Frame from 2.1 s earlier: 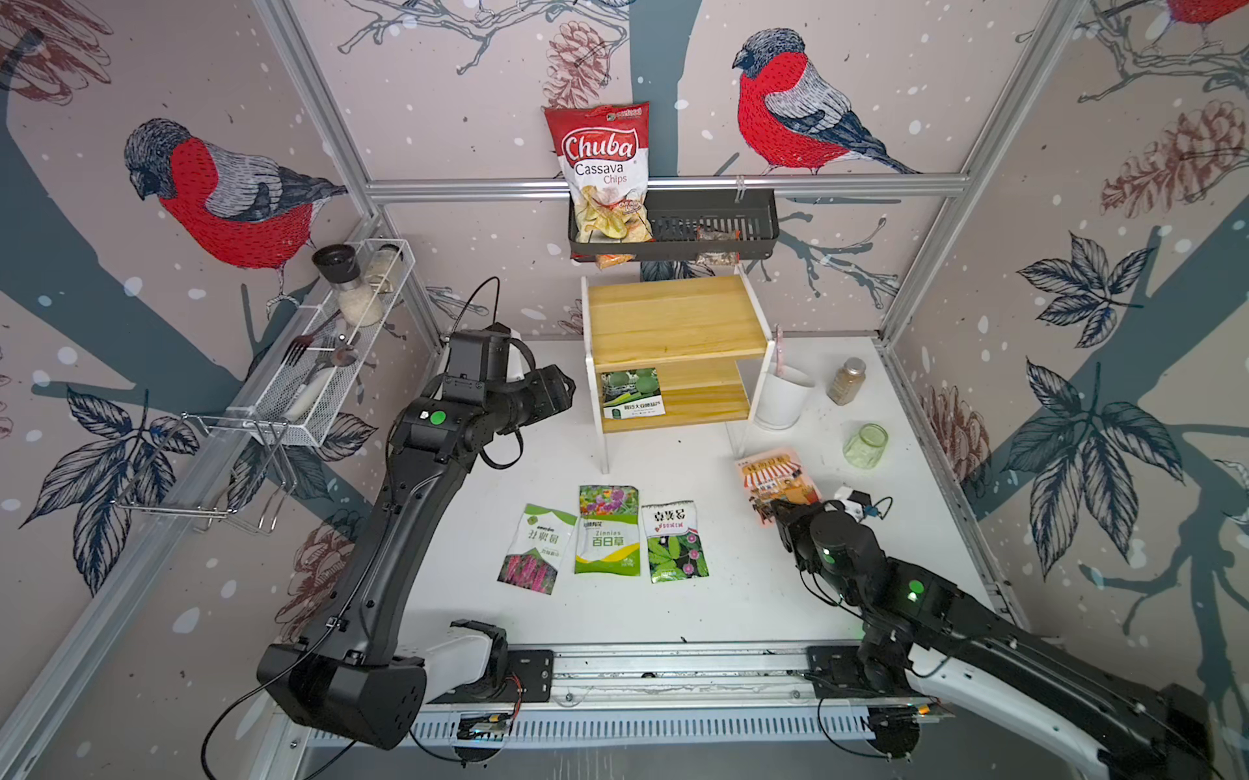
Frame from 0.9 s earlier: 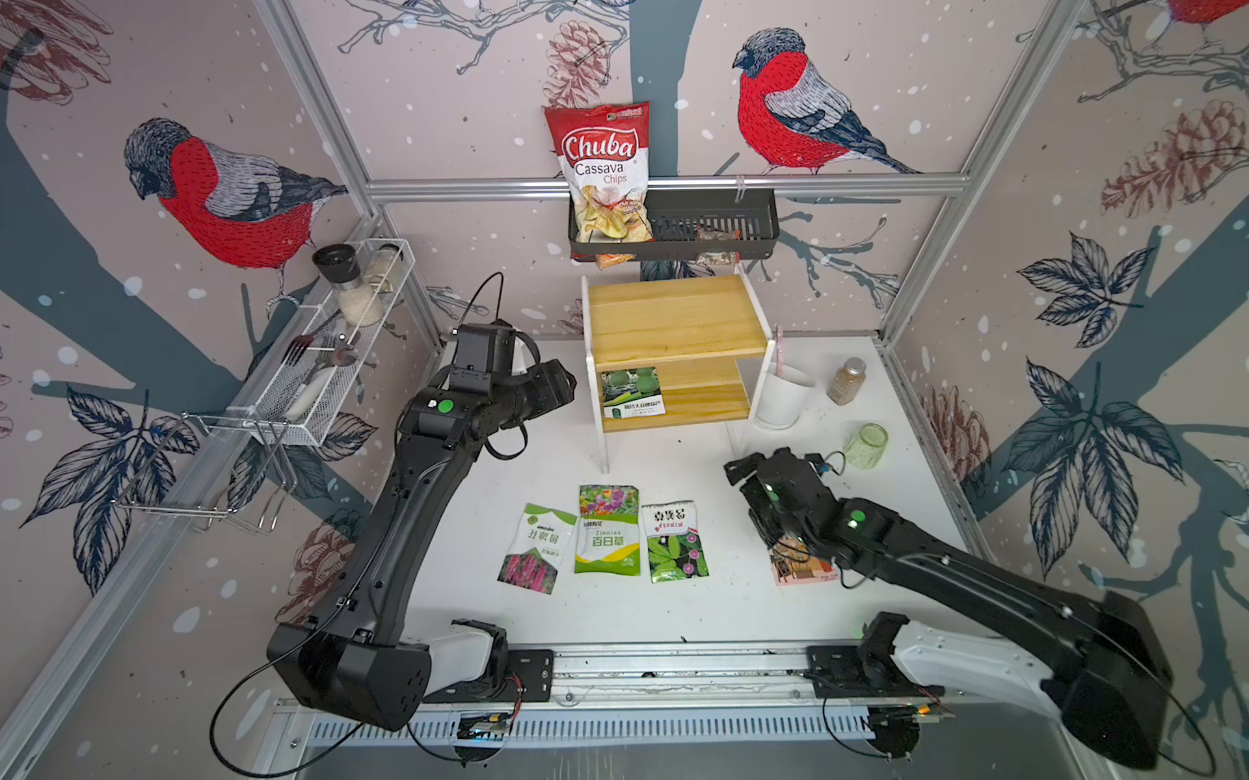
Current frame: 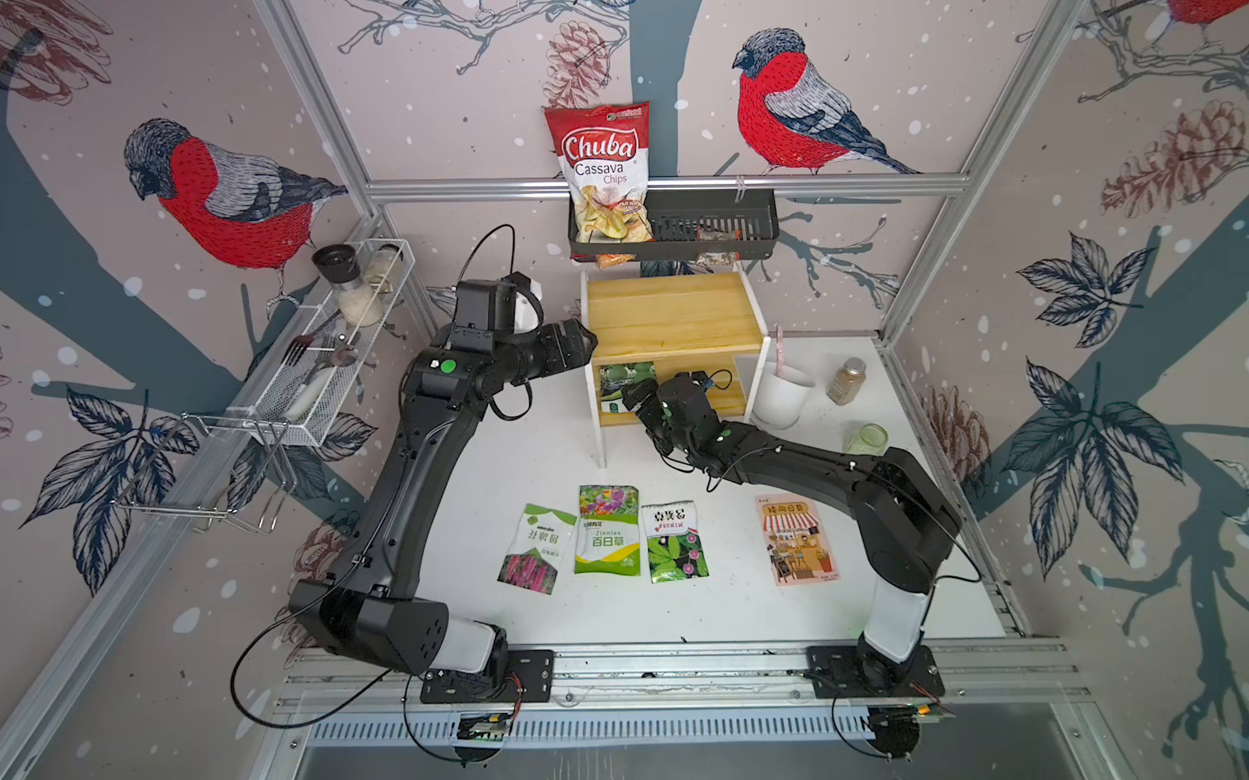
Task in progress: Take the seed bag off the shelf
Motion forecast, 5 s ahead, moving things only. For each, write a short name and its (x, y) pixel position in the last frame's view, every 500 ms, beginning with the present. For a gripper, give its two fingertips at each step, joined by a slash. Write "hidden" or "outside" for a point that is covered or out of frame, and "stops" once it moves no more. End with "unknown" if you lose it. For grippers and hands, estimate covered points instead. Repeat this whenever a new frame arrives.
robot's right gripper: (624, 388)/(649, 421) (630, 394)/(653, 429) (631, 386)/(651, 421) (629, 386)/(646, 423) (642, 398)/(657, 431) (647, 406)/(661, 440) (645, 408)/(664, 445) (638, 410)/(651, 439) (644, 421)/(655, 447) (633, 409)/(643, 430) (632, 415)/(640, 431)

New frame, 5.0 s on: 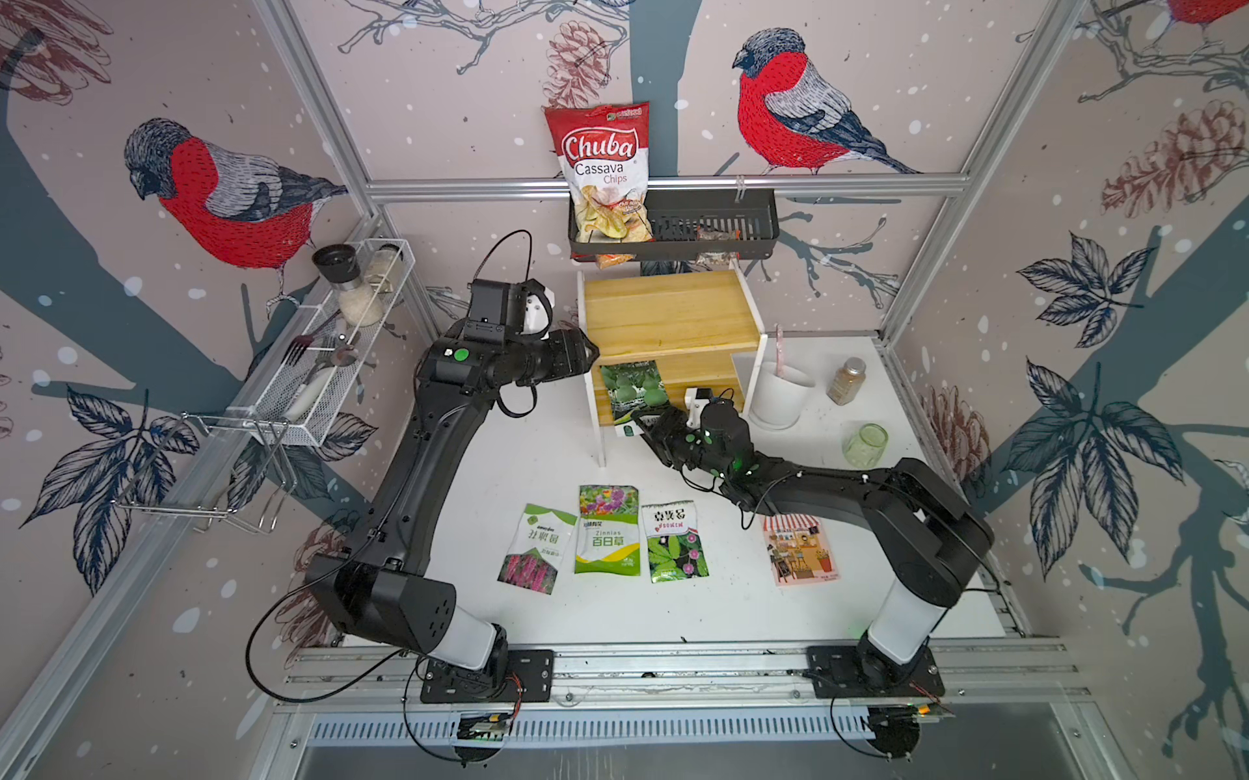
dark green seed bag: (636, 396) (636, 396) (636, 396) (633, 403) (636, 402) (648, 409) (673, 434) (716, 486) (737, 520) (735, 535) (735, 536)
robot's left gripper: (561, 361)/(596, 352) (562, 361)/(596, 352) (562, 361)/(596, 352) (562, 361)/(596, 352) (562, 361)/(596, 352) (561, 362)/(595, 353) (558, 361)/(593, 352) (554, 361)/(590, 352) (555, 363)/(590, 353) (542, 368)/(585, 355) (512, 367)/(563, 353)
robot's right gripper: (632, 414)/(640, 431) (633, 420)/(637, 429) (632, 424)/(634, 428) (629, 430)/(631, 435) (633, 432)/(634, 433) (644, 437)/(644, 439) (667, 459)/(668, 461) (720, 522)/(721, 523) (740, 555)/(741, 557) (735, 559)/(743, 581) (753, 531)/(774, 579)

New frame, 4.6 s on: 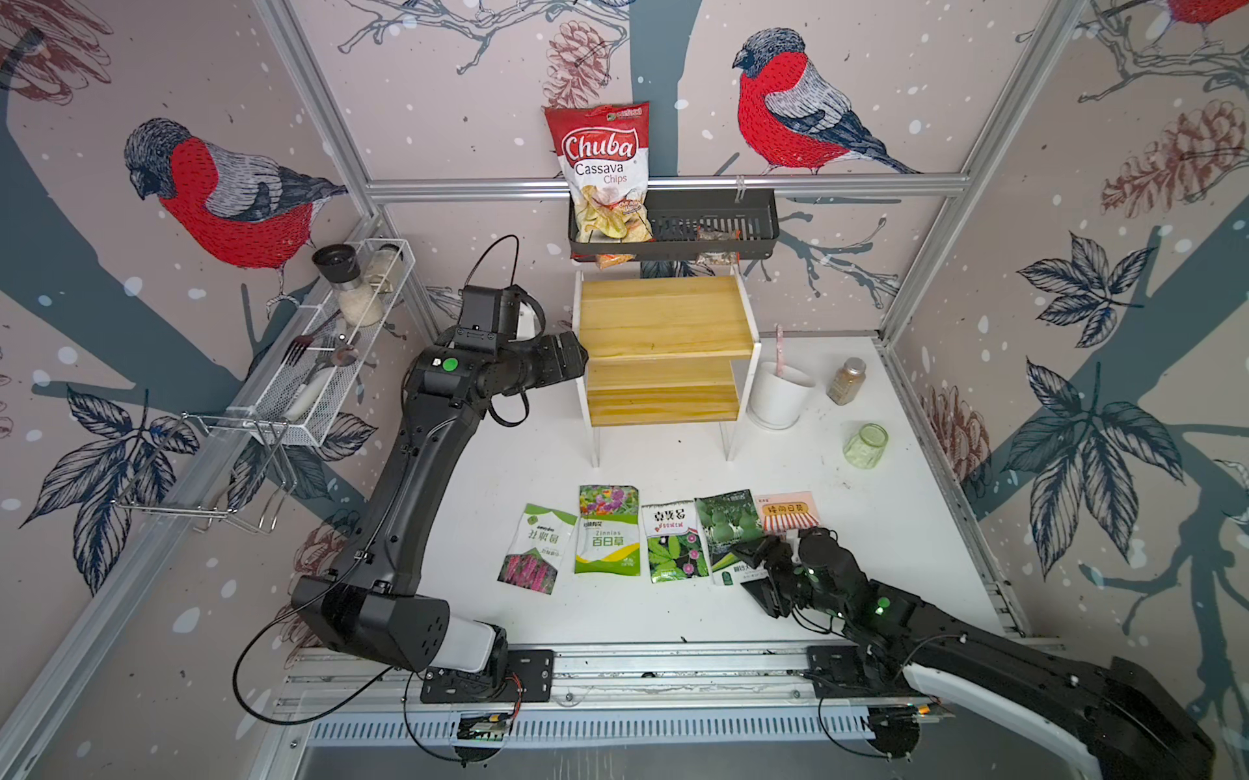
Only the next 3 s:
robot's left gripper: (538, 369)/(584, 355) (508, 370)/(560, 355) (460, 395)/(513, 373) (460, 479)/(505, 460) (474, 446)/(519, 438) (487, 437)/(533, 435) (485, 437)/(532, 434)
robot's right gripper: (732, 550)/(743, 583) (758, 532)/(781, 581) (791, 474)/(817, 520) (828, 429)/(865, 458) (826, 426)/(872, 440) (837, 433)/(886, 446) (836, 429)/(885, 443)

